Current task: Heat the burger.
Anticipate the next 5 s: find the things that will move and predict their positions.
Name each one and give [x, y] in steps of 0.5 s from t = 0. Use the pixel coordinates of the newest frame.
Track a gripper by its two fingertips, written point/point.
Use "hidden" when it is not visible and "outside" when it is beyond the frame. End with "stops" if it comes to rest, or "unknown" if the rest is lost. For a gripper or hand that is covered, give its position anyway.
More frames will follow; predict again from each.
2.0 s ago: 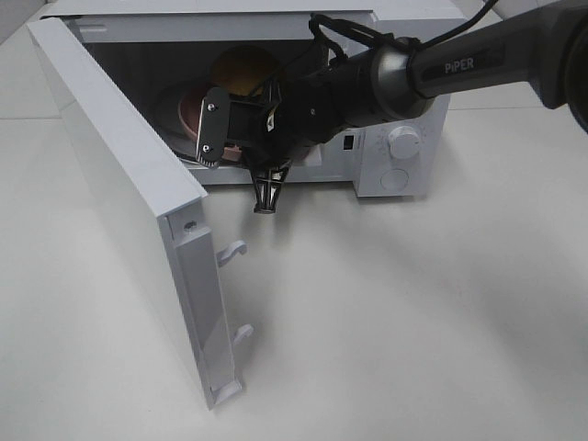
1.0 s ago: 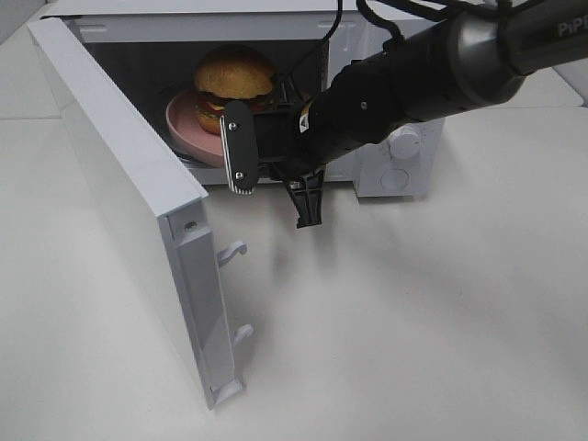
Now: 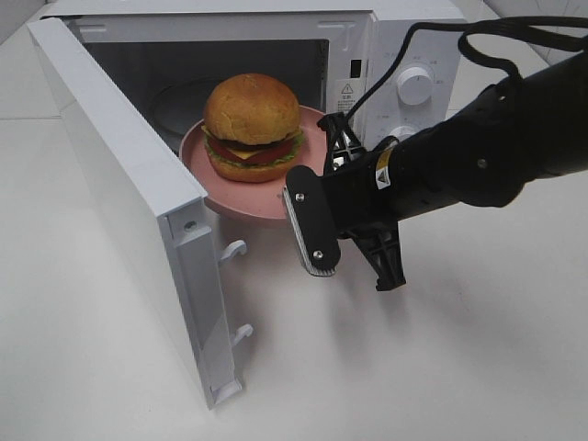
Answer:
pink plate: [256, 165] [296, 195] [337, 217] [373, 243] [420, 258] [487, 235] [544, 214] [548, 232] [549, 241] stops
burger: [253, 129] [291, 154] [330, 174] [364, 197] [412, 213] [489, 194] [555, 182] [559, 191] [560, 202] stops
right gripper: [311, 175]/[311, 186] [350, 206]/[350, 217] [395, 229]/[395, 240] [435, 255]/[435, 268] [475, 271]/[475, 284] [525, 250]/[525, 263] [550, 232]/[549, 244] [529, 247]/[526, 258] [516, 256]/[511, 267] [515, 257]/[495, 279] [521, 242]/[469, 262]

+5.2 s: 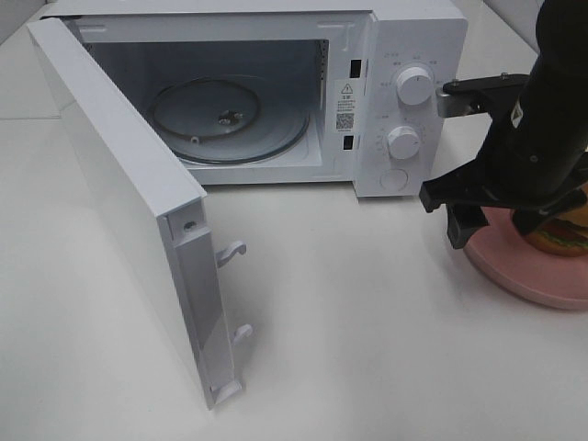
white microwave door: [132, 195] [132, 195] [132, 195] [132, 195] [132, 195] [132, 195] [132, 195] [132, 195] [132, 195] [150, 185] [193, 143]
left gripper: outside outside outside outside outside outside outside outside [53, 162]/[28, 123] [85, 163]/[60, 126] [140, 155]/[117, 116]

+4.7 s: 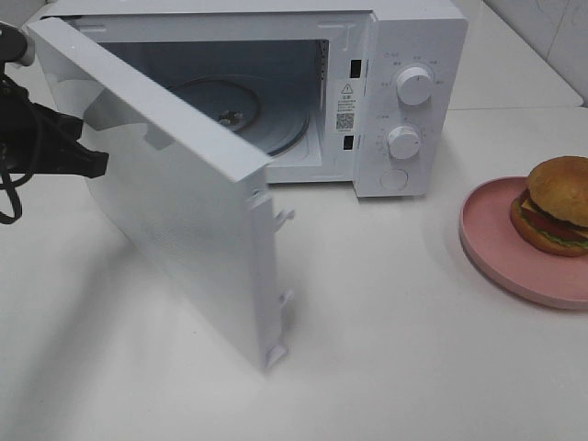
white microwave door: [162, 179] [214, 119] [215, 113] stops
left gripper: [106, 164]/[82, 128] [163, 148]/[141, 108] [245, 144]/[225, 103] [292, 135]/[270, 99] [310, 122]/[285, 91] [246, 114]/[243, 87] [118, 109]/[147, 73] [29, 93]/[61, 37] outside outside outside

